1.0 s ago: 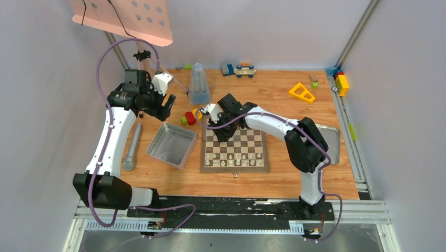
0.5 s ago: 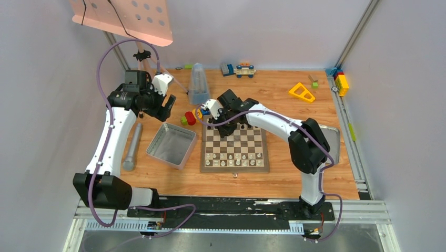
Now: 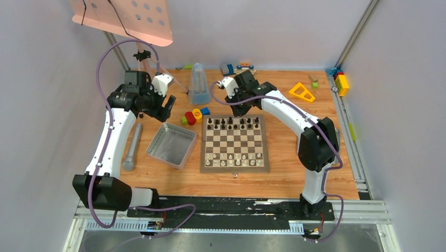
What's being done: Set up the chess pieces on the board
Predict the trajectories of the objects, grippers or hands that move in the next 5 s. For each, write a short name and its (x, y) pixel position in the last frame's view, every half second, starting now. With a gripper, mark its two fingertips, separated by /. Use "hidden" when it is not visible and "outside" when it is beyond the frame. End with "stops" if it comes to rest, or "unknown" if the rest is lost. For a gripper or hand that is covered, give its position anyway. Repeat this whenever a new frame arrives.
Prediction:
robot's left gripper: (153, 106)/(169, 115) (153, 106)/(169, 115) (153, 105)/(169, 115) (153, 105)/(169, 115) (153, 105)/(169, 114) (153, 106)/(169, 115) (151, 106)/(169, 115) (144, 103)/(164, 110) (137, 114)/(160, 119) (138, 119)/(160, 124) (139, 119)/(161, 125)
robot's right gripper: (235, 114)/(236, 113) (236, 116)/(237, 115) (235, 118)/(236, 117) (235, 119)/(236, 118) (236, 120)/(237, 119) (234, 121)/(238, 117) (234, 109)/(244, 99) (280, 92)/(301, 83) (290, 124)/(312, 118) (288, 128)/(310, 123) (288, 128)/(310, 123)

